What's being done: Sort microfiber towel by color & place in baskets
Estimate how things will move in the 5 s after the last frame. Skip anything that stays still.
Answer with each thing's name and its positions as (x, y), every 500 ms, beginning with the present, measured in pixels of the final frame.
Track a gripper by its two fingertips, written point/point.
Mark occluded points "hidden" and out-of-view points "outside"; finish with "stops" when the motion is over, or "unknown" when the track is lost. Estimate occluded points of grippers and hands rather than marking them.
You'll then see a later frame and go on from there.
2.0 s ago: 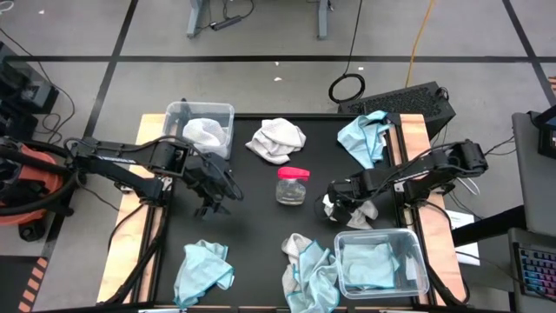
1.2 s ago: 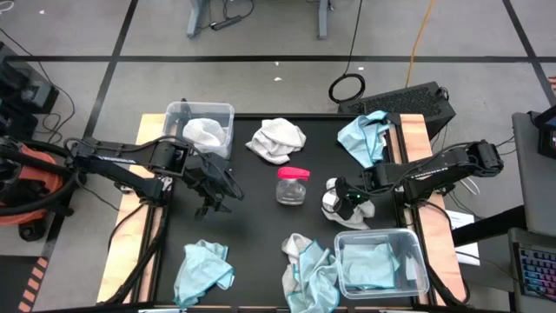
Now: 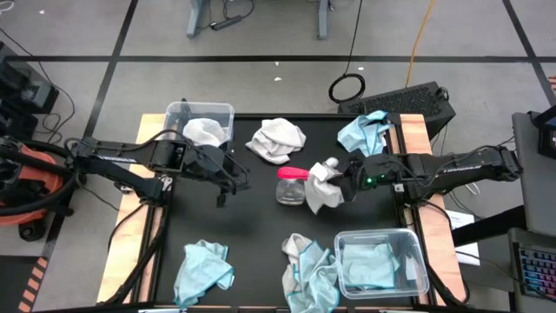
white microfiber towel: (324, 186) (324, 166) (324, 145) (328, 136) (316, 137) (304, 140) (301, 140) (298, 140) (289, 124) (266, 103) (240, 96)
robot's left gripper: (252, 172)/(252, 187) (262, 158)/(263, 173) (268, 143)/(271, 159) (288, 138)/(290, 154) (299, 126)/(301, 150) (300, 133)/(298, 158) (301, 140)/(298, 157) (299, 144)/(299, 146) (288, 124)/(288, 127) (262, 100)/(262, 103) (235, 94)/(236, 96)
robot's right gripper: (328, 179)/(328, 179) (328, 163)/(328, 163) (334, 145)/(335, 144) (340, 136)/(340, 135) (316, 140)/(316, 139) (298, 144)/(298, 143) (293, 144)/(293, 142) (292, 148)/(293, 137) (306, 143)/(311, 126) (325, 138)/(331, 123) (331, 139)/(337, 124)

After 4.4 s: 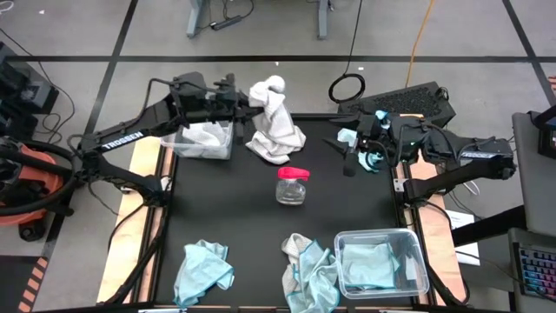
white microfiber towel: (271, 105) (244, 95) (222, 99) (207, 106) (202, 117) (201, 125) (203, 127) stops
robot's left gripper: (268, 105)/(268, 107) (240, 94)/(241, 96) (217, 98)/(218, 100) (201, 101)/(202, 103) (196, 113)/(198, 115) (197, 122)/(198, 123) (201, 128)/(203, 130) (199, 129)/(204, 133) (195, 127)/(203, 133) (198, 128)/(206, 134) (207, 134)/(213, 140)
robot's right gripper: (322, 138)/(328, 123) (331, 139)/(337, 124) (332, 141)/(338, 126) stops

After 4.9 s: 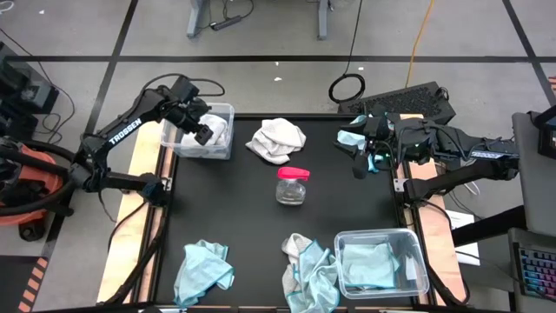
robot's left gripper: (204, 132)/(211, 138) (215, 134)/(220, 140) (226, 134)/(227, 142) (237, 140)/(234, 149) (240, 151)/(235, 161) (240, 154)/(234, 165) (240, 154)/(234, 165) (240, 154)/(235, 165) (240, 154)/(235, 164) (241, 150)/(237, 161) (241, 149)/(238, 160)
robot's right gripper: (333, 143)/(338, 129) (333, 143)/(338, 129) (334, 146)/(340, 132) (341, 143)/(349, 129) (352, 134)/(361, 123) (355, 132)/(366, 122) (359, 146)/(369, 138) (359, 144)/(370, 137) (360, 145)/(370, 141) (357, 147)/(368, 144) (358, 152)/(366, 149)

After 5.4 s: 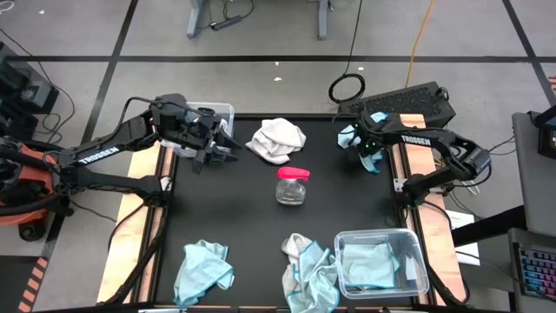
light blue microfiber towel: (364, 141) (364, 141) (362, 141) (359, 141) (358, 137) (356, 128) (354, 118) (359, 108) (363, 109) (366, 127) (367, 146)
robot's right gripper: (361, 151)/(363, 151) (362, 151)/(362, 151) (358, 153)/(359, 153) (359, 143)/(359, 142) (360, 137)/(361, 136) (357, 127)/(357, 127) (357, 115)/(357, 114) (365, 103)/(366, 102) (374, 108)/(374, 107) (379, 124)/(379, 123) (382, 142)/(382, 141)

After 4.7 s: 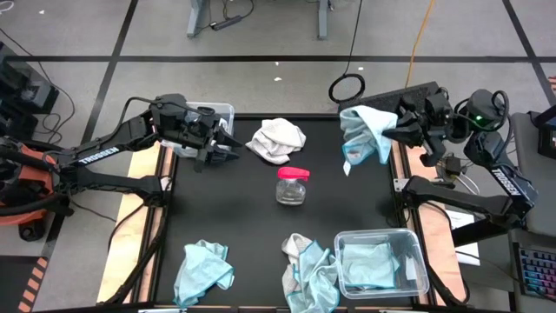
light blue microfiber towel: (367, 135) (367, 153) (370, 176) (375, 189) (381, 201) (386, 224) (391, 247) (396, 270) (390, 267) (384, 264) (376, 263)
robot's left gripper: (242, 147)/(239, 158) (242, 146)/(239, 157) (243, 146)/(240, 156) (246, 145)/(244, 156) (247, 146)/(245, 156) (247, 146)/(245, 156) (250, 146)/(248, 157) stops
robot's right gripper: (380, 131)/(380, 130) (383, 148)/(382, 147) (381, 168)/(380, 167) (384, 183)/(383, 182) (388, 197)/(387, 197) (393, 221)/(393, 221) (397, 253)/(397, 253) (397, 272)/(397, 271) (386, 263)/(386, 262) (380, 263)/(380, 262) (377, 266)/(377, 265)

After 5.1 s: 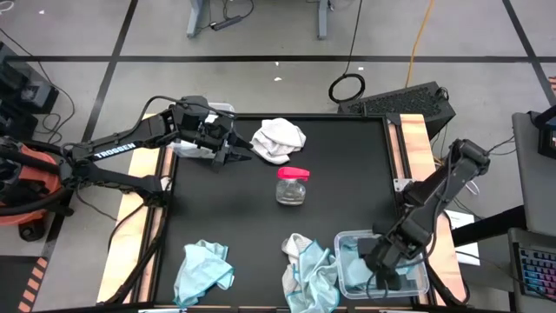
robot's left gripper: (253, 148)/(251, 159) (253, 148)/(251, 159) (252, 148)/(250, 159) (250, 143)/(246, 155) (246, 140)/(240, 154) (240, 144)/(232, 159) (252, 176)/(243, 193) (264, 210)/(254, 226) (249, 227)/(241, 242) (236, 236)/(228, 251) (220, 257)/(212, 272)
robot's right gripper: (378, 267)/(378, 266) (376, 265)/(376, 264) (374, 267)/(374, 262) (378, 274)/(378, 260) (383, 273)/(385, 258) (382, 266)/(381, 251) (376, 251)/(375, 235) stops

